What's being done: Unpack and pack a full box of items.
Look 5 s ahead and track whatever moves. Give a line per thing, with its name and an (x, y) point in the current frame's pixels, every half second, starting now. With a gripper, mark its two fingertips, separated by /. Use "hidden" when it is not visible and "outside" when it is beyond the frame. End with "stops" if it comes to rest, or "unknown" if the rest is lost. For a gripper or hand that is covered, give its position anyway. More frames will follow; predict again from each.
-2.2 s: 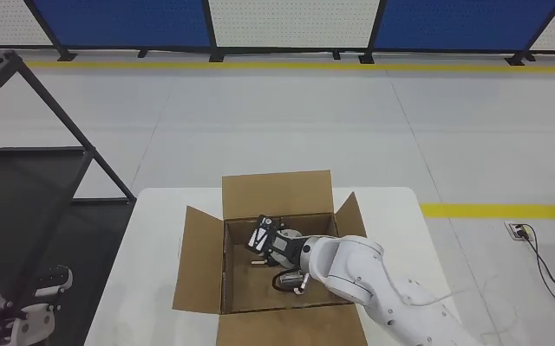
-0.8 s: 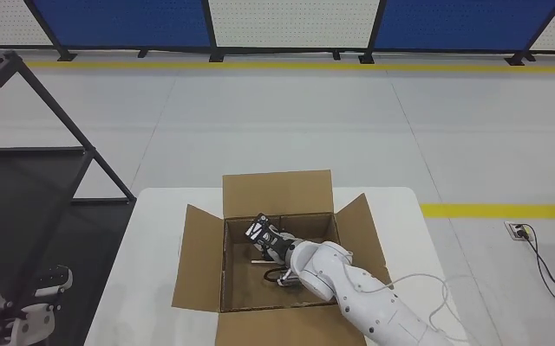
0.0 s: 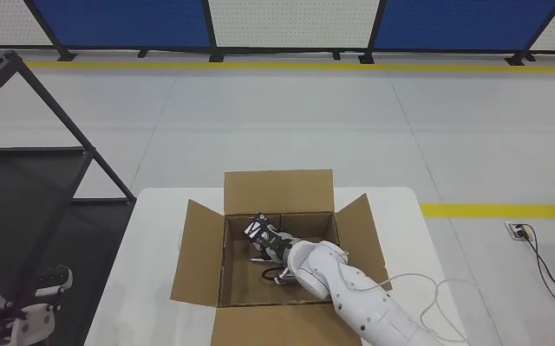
robot's left gripper: (58, 268)/outside (57, 268)/outside (57, 268)/outside (57, 268)/outside (58, 268)/outside (89, 266)/(25, 271) (153, 287)/(114, 272) (155, 289)/(115, 275) (164, 295)/(126, 270) (166, 291)/(128, 268) (167, 289)/(129, 264)
robot's right gripper: (253, 243)/(264, 230) (247, 255)/(275, 222) (248, 256)/(283, 215) (262, 267)/(309, 211) (273, 278)/(327, 215) (293, 290)/(350, 214) (374, 264)/(397, 206) (372, 249)/(379, 212) (388, 205)/(393, 210) (369, 214)/(375, 235) (333, 239)/(339, 252)

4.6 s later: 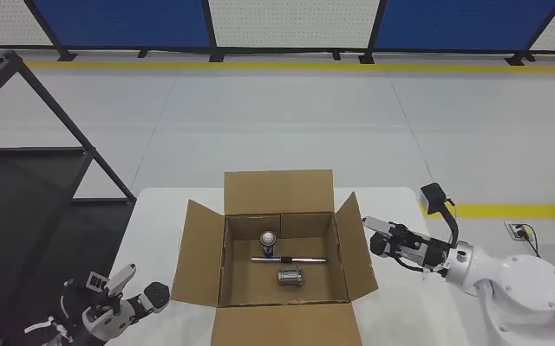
clear tape strip: hidden hidden hidden hidden hidden (196, 234) (211, 239) (225, 243) (236, 247) stops
robot's left gripper: (167, 290)/(129, 266) (167, 290)/(128, 265) (157, 289)/(107, 268) (152, 282)/(100, 258) (166, 274)/(120, 248) (190, 272)/(155, 243) (227, 278)/(211, 246) (246, 290)/(242, 256) (250, 289)/(249, 253) stops
robot's right gripper: (365, 218)/(373, 239) (318, 241)/(327, 254) (280, 230)/(303, 250) (289, 223)/(312, 248) (291, 223)/(313, 247) (303, 223)/(322, 246) (299, 229)/(317, 252) (296, 235)/(316, 256) (292, 245)/(308, 265) (292, 248)/(307, 266) (287, 255)/(300, 272)

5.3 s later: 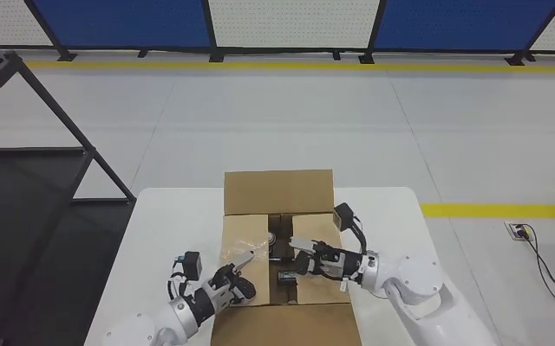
robot's left gripper: (249, 288)/(250, 250) (243, 288)/(240, 252) (241, 289)/(237, 253) (239, 290)/(235, 254) (234, 291)/(228, 255) (186, 277)/(150, 247) (158, 288)/(123, 259) (166, 271)/(138, 241) (187, 268)/(170, 236) (199, 249)/(194, 235) (187, 244)/(183, 238)
robot's right gripper: (291, 238)/(296, 261) (284, 245)/(285, 269) (267, 259)/(274, 284) (265, 259)/(271, 284) (258, 257)/(266, 282) (241, 263)/(252, 288) (239, 264)/(252, 286) (240, 266)/(252, 289) stops

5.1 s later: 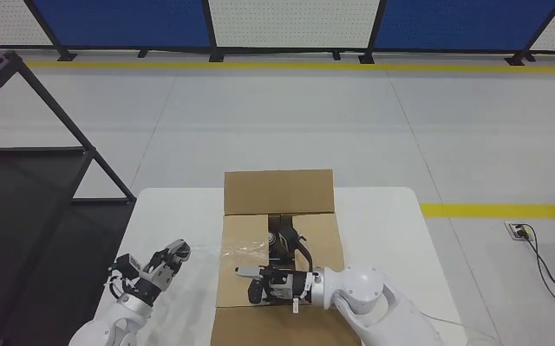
clear tape strip: (227, 251) (224, 249) (220, 247) (217, 246) (215, 245) (213, 245) (206, 245) (199, 244) (191, 244) (184, 242) (177, 241)
robot's left gripper: (185, 243)/(181, 237) (176, 238)/(171, 233) (173, 236)/(167, 231) (167, 232)/(167, 232) (165, 231)/(165, 230) (160, 229)/(160, 229) (155, 228)/(155, 228) (146, 227)/(145, 226) (140, 225)/(139, 225) (134, 224)/(134, 224) (111, 225)/(110, 225)

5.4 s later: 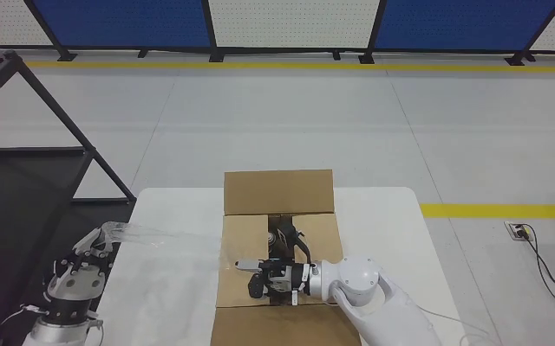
clear tape strip: (171, 240) (161, 245) (149, 249) (149, 252) (178, 279) stops
robot's left gripper: (101, 227)/(101, 227) (86, 232)/(85, 232) (88, 244)/(61, 241) (109, 257)/(40, 247) (120, 263)/(55, 249) (141, 265)/(72, 254) (163, 279)/(101, 268) (189, 303)/(153, 290) (182, 295)/(133, 284) (163, 278)/(103, 267) (141, 274)/(74, 265)
robot's right gripper: (237, 260)/(252, 287) (238, 260)/(252, 287) (236, 259)/(252, 286) (235, 259)/(250, 286) (237, 257)/(252, 284) (236, 261)/(251, 281) (286, 298)/(283, 295) (327, 323)/(321, 313) (389, 322)/(370, 314) outside (364, 340)/(341, 334)

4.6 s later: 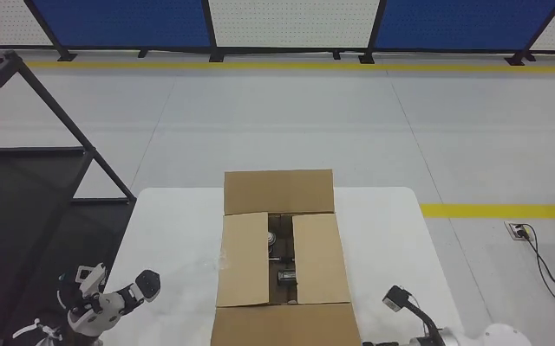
robot's left gripper: (159, 277)/(98, 266) (136, 275)/(67, 267) (117, 276)/(40, 272) (118, 271)/(44, 263) (140, 238)/(90, 213) (156, 220)/(131, 186) (171, 224)/(157, 189) (191, 196)/(195, 165) (210, 188)/(219, 165) (227, 187)/(236, 165) (225, 185)/(223, 164)
robot's right gripper: outside (355, 327)/(334, 322) (309, 274)/(306, 284) (317, 251)/(311, 263) (326, 268)/(319, 276) (331, 270)/(322, 277) (329, 273)/(318, 279) (322, 289)/(311, 289) (314, 279)/(303, 282) (316, 272)/(306, 277) (317, 260)/(310, 268)

